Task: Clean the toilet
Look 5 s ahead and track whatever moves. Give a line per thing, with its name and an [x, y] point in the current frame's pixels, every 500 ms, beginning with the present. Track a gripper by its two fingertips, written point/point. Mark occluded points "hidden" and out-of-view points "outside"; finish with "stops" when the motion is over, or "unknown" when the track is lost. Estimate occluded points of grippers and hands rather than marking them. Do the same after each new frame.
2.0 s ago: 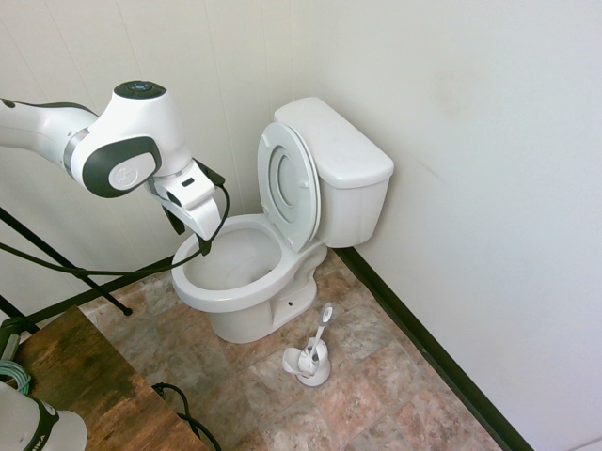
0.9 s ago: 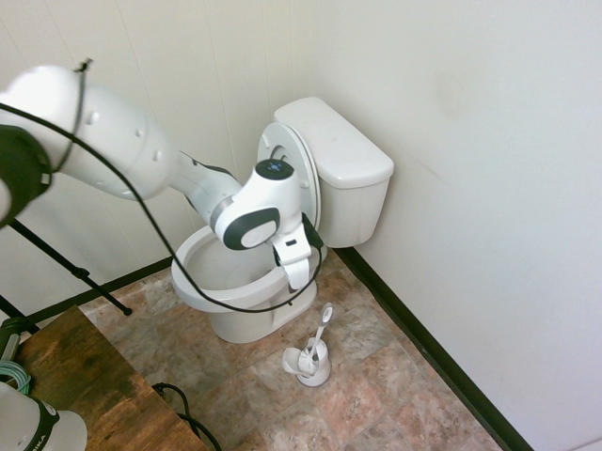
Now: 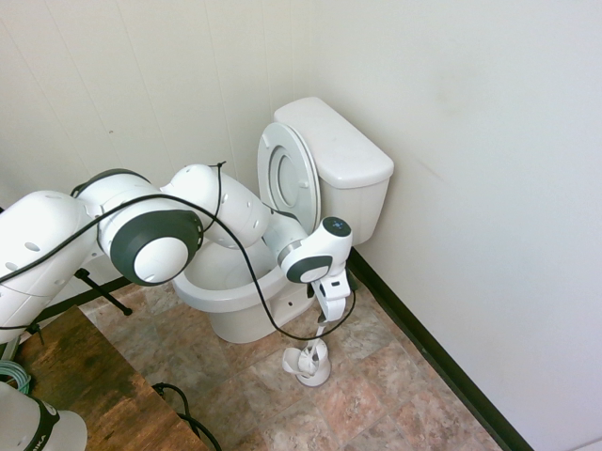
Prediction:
white toilet brush: [314, 342] [314, 342] [314, 342] [314, 342] [315, 342] [314, 346] [311, 349] [305, 346] [295, 334] [280, 309] [258, 272]
robot gripper: [310, 297]/[323, 322] [315, 300]/[326, 324] [320, 304]/[330, 325] [323, 308]/[331, 325] [324, 312]/[329, 322] [320, 322]/[324, 330] [312, 330]/[315, 338] [302, 326]/[305, 335] [290, 311]/[293, 320] [271, 281]/[273, 290] [243, 235]/[243, 243]

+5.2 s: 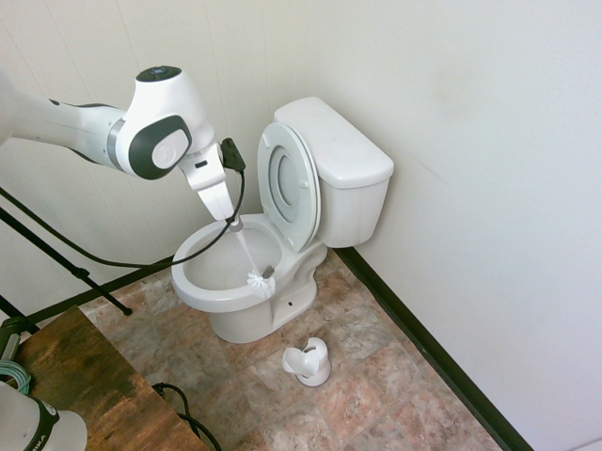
white toilet brush: [249, 256] [227, 231] [222, 219] [243, 227] [244, 231] [247, 235] [247, 239] [237, 246] [229, 259] [248, 261] [264, 249]
robot gripper: [232, 216]/[231, 224] [209, 189]/[207, 196] [206, 177]/[203, 183] [230, 187]/[228, 191] [234, 194]/[232, 198] [240, 200]/[239, 204] [238, 204]/[238, 209] [225, 216]/[224, 221] [216, 237]/[215, 243] [242, 242]/[243, 248] [264, 228]/[266, 235]

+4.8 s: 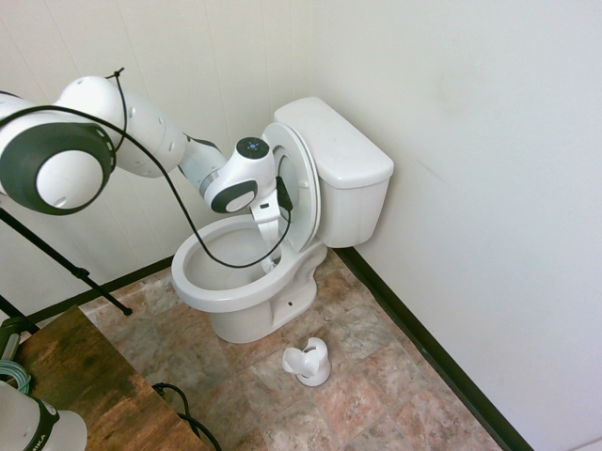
white toilet brush: [270, 254] [255, 242] [242, 230] [236, 215] [263, 233] [287, 258] [303, 287] [303, 315] [295, 322] [295, 330] [299, 336]
robot gripper: [270, 235]/[272, 241] [255, 219]/[257, 225] [240, 203]/[242, 209] [230, 186]/[228, 193] [253, 206]/[250, 213] [276, 231]/[272, 239] [291, 259]/[287, 266] [290, 284]/[286, 290] [286, 290]/[282, 296] [292, 299]/[288, 305] [299, 308]/[295, 314]

